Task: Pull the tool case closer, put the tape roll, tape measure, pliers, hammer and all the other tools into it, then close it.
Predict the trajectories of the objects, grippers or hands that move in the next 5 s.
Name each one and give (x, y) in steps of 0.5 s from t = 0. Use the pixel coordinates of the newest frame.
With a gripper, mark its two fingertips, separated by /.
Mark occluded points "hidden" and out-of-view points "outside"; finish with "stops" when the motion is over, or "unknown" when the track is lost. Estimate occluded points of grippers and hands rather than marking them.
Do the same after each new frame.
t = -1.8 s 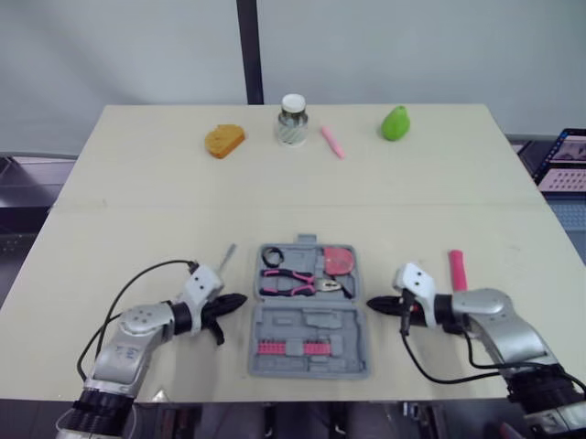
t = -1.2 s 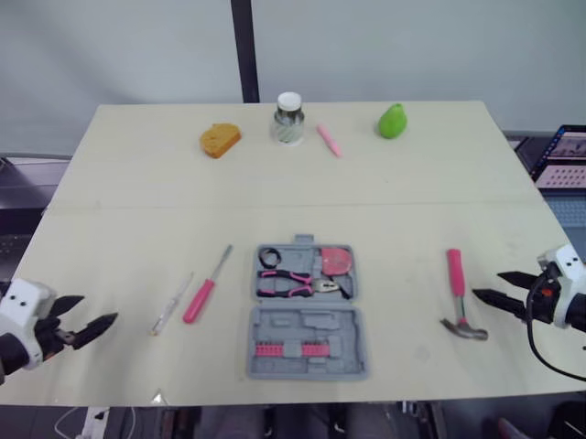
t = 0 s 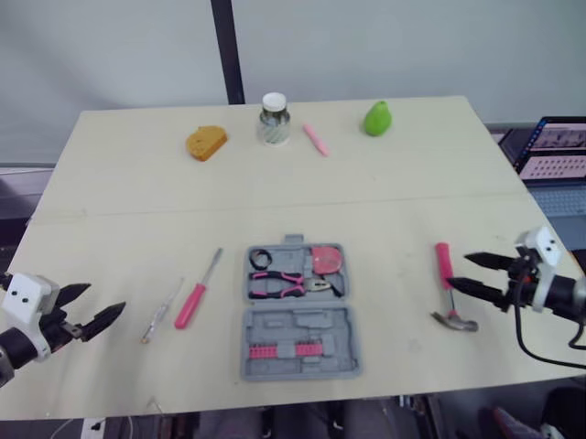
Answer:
clear tester screwdriver: (162, 311) (168, 306) (166, 307) (165, 307) (165, 306) (163, 303) (185, 299) (239, 301) (274, 309) (290, 309) (292, 310)
left gripper: (92, 284)/(126, 303) (132, 294)/(167, 311) (151, 293)/(174, 306) (157, 296)/(176, 308) (158, 297)/(176, 308) (159, 297)/(172, 305) (184, 297)/(190, 303) (236, 297)/(239, 308) (268, 303)/(270, 313) (282, 305)/(284, 314) (286, 305)/(288, 314)
right gripper: (463, 256)/(445, 280) (327, 232)/(324, 275) (311, 237)/(310, 284) (304, 238)/(304, 287) (303, 236)/(303, 286) (304, 237)/(305, 287) (330, 252)/(331, 300) (370, 275)/(372, 321) (376, 277)/(379, 324) (379, 274)/(381, 321) (381, 273)/(383, 320)

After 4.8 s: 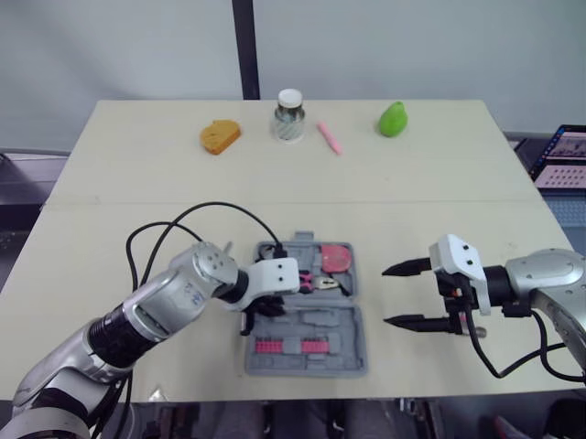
clear tester screwdriver: (291, 309) (294, 310) (298, 311) (299, 311) (301, 312) (302, 311) (301, 308) (299, 301) stops
left gripper: (284, 305)/(287, 314) (288, 305)/(291, 315) (293, 306)/(296, 316) (296, 306)/(299, 316) (299, 306)/(301, 315) (299, 305)/(304, 319) (295, 305)/(306, 331) (305, 294)/(323, 334) (300, 273)/(308, 296) (299, 288)/(300, 292) (299, 298)/(300, 302)
right gripper: (381, 273)/(383, 320) (382, 273)/(384, 319) (384, 273)/(385, 318) (385, 272)/(385, 318) (386, 272)/(386, 318) (387, 272)/(386, 318) (386, 273)/(385, 318) (385, 268)/(385, 315) (387, 250)/(382, 295) (388, 241)/(383, 284) (388, 242)/(383, 286)

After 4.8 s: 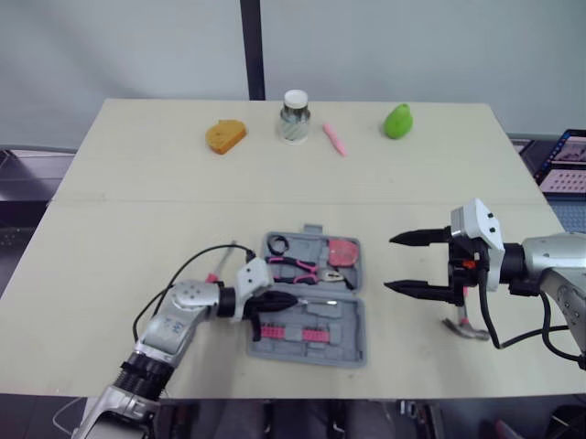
pink-handled hammer: (462, 295) (462, 295) (465, 297) (462, 300) (462, 301) (459, 298) (454, 294) (451, 291) stops
left gripper: (298, 298)/(299, 302) (300, 298)/(301, 302) (304, 298)/(305, 302) (303, 302)/(304, 305) (303, 302)/(304, 306) (280, 294)/(283, 301) (243, 287)/(251, 301) (208, 283)/(221, 304) (173, 280)/(192, 308) (265, 269)/(277, 315) (324, 265)/(329, 318)
right gripper: (388, 241)/(383, 284) (388, 244)/(385, 288) (389, 252)/(387, 296) (389, 251)/(387, 295) (388, 249)/(386, 294) (398, 251)/(394, 292) (423, 258)/(413, 292) (454, 268)/(435, 293) (485, 278)/(457, 294) (479, 282)/(452, 294) (471, 300)/(450, 301)

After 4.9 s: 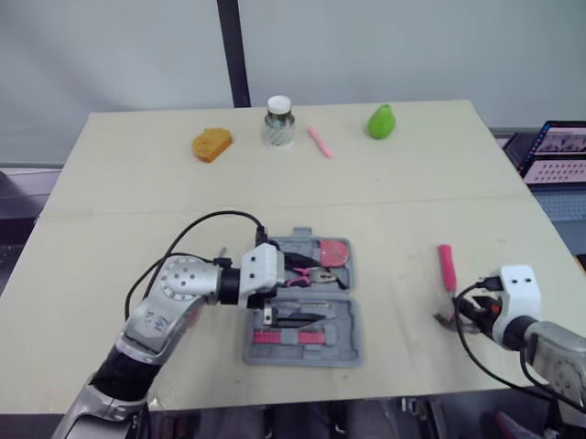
pink-handled hammer: (451, 289) (451, 289) (451, 289) (446, 287) (412, 267) (347, 282) (322, 307) (312, 315) (304, 313) (298, 316) (294, 320)
left gripper: (321, 264)/(327, 317) (333, 265)/(339, 318) (337, 267)/(342, 321) (335, 266)/(341, 319) (298, 262)/(308, 309) (227, 292)/(245, 336) (207, 323)/(230, 368) (206, 332)/(232, 378) stops
right gripper: (472, 297)/(451, 299) (467, 309)/(445, 309) (465, 310)/(444, 310) (456, 308)/(446, 311) (429, 282)/(421, 287) (372, 286)/(368, 291) (349, 303)/(346, 309) (337, 309)/(334, 317) (326, 308)/(324, 316) (320, 311)/(317, 319) (315, 314)/(313, 322)

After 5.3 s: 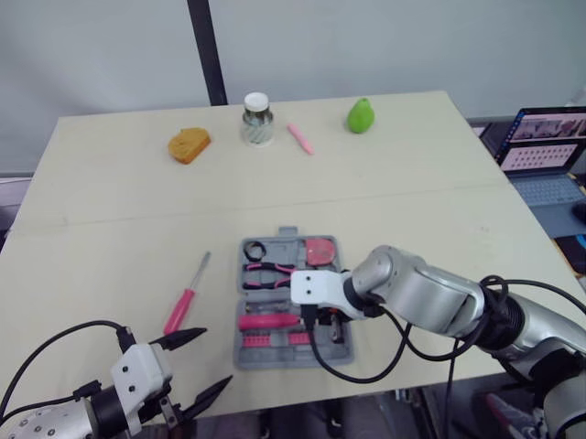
left gripper: (208, 329)/(233, 375) (206, 327)/(232, 372) (210, 327)/(235, 371) (219, 313)/(243, 357) (229, 296)/(252, 340) (228, 305)/(248, 349) (227, 307)/(247, 351) (227, 305)/(247, 349) stops
right gripper: (313, 315)/(311, 323) (312, 315)/(310, 323) (308, 308)/(310, 335) (297, 302)/(297, 321) (283, 296)/(281, 300) (283, 313)/(282, 316) (282, 315)/(281, 318) (282, 316)/(282, 320) (283, 318)/(283, 322) (283, 321)/(283, 324) (283, 323)/(284, 327)

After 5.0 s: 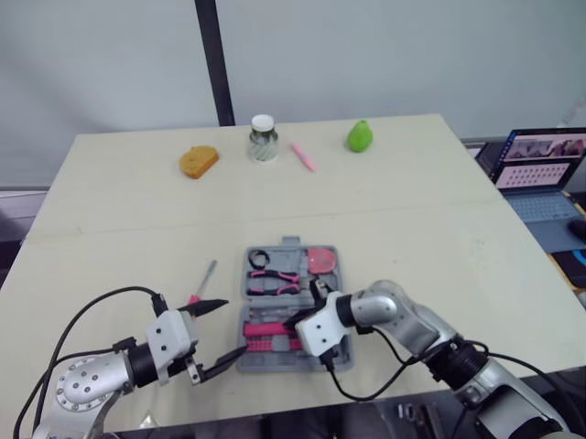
gray tool case: (294, 309) (294, 309) (296, 309) (297, 308) (297, 307) (301, 307) (315, 305) stops
clear tester screwdriver: (285, 313) (285, 313) (286, 312) (287, 312) (287, 311) (290, 310) (303, 307) stops
pink-handled hammer: (296, 328) (296, 328) (297, 328) (298, 327) (298, 327) (302, 327) (315, 324) stops
left gripper: (229, 302)/(248, 346) (229, 302)/(248, 346) (158, 302)/(187, 334) (87, 303)/(125, 322) (80, 298)/(117, 317) (89, 293)/(125, 312) (91, 294)/(127, 314) (115, 286)/(150, 306) (176, 272)/(206, 291) (190, 279)/(219, 290) (201, 285)/(229, 290)
right gripper: (283, 323)/(284, 327) (284, 324)/(285, 327) (363, 301)/(354, 312) (442, 278)/(423, 296) (464, 271)/(441, 288) (465, 273)/(442, 291) (463, 273)/(441, 292) (441, 262)/(421, 287) (354, 235)/(347, 275) (343, 236)/(337, 278) (333, 236)/(329, 281)

